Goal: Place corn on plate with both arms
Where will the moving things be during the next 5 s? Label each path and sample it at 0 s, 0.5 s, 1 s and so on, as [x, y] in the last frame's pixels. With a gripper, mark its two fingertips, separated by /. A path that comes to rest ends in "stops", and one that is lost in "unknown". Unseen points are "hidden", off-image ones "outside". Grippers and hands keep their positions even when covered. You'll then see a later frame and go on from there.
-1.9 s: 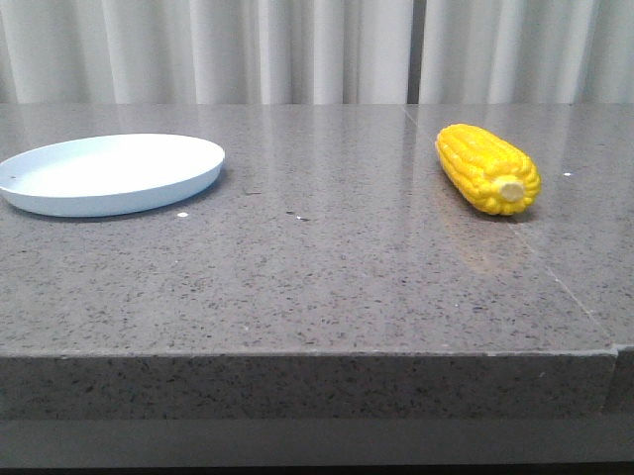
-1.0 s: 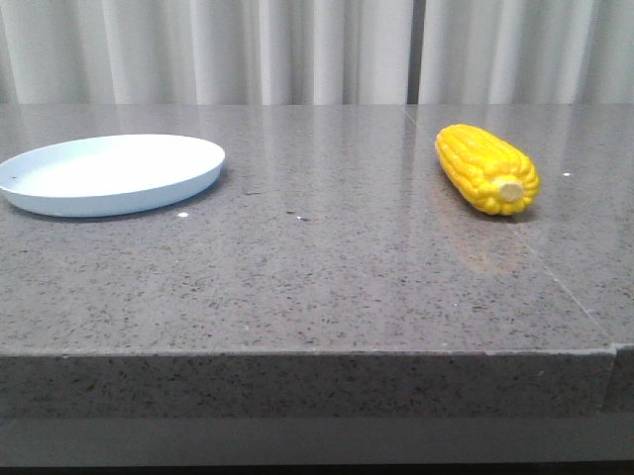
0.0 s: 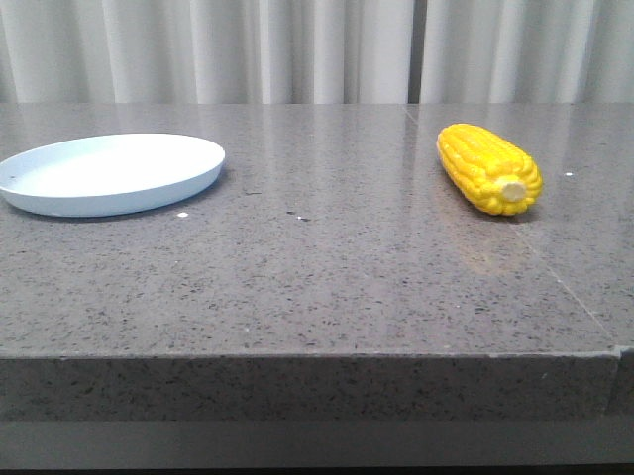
light blue plate: [110, 174] [110, 174] [110, 174] [110, 174] [110, 174] [110, 174] [114, 174] [122, 182] [184, 136] [269, 160] [289, 184]
robot's left gripper: outside outside outside outside outside outside/[53, 151] outside/[52, 163] [25, 158]/[31, 158] [75, 114]/[77, 113] [193, 122]/[194, 121] [188, 143]/[197, 140]

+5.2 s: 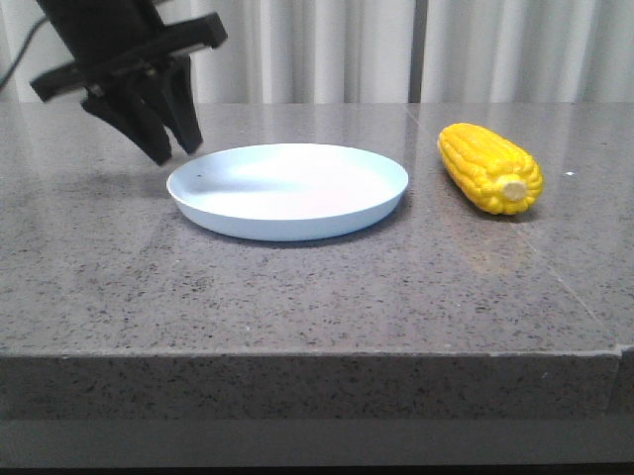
yellow corn cob: [488, 169] [488, 169] [488, 169] [488, 169] [488, 169] [488, 169] [490, 168] [494, 156] [414, 116] [332, 133] [307, 171]
robot's left gripper: [174, 136]/[197, 129] [30, 27]/[32, 27] outside outside outside stops
robot's right gripper: outside outside outside outside outside [531, 102]/[624, 117] [450, 181]/[526, 193] [455, 182]/[502, 193] [411, 115]/[460, 123] [275, 176]/[326, 174] [273, 191]/[338, 187]

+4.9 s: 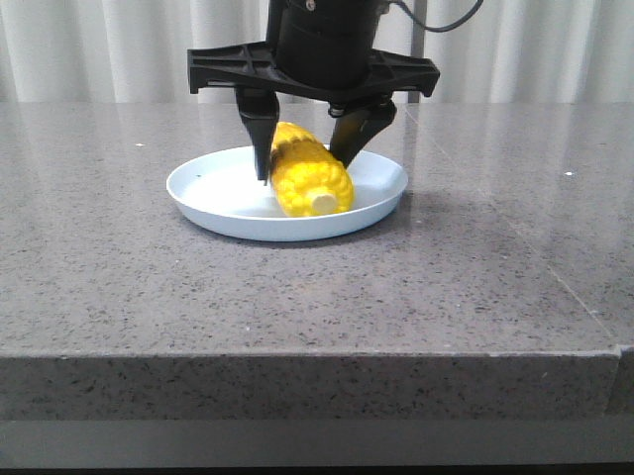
robot's right gripper: [275, 191]/[335, 187] [290, 76]/[336, 79] [414, 27]/[414, 27] outside outside outside stops

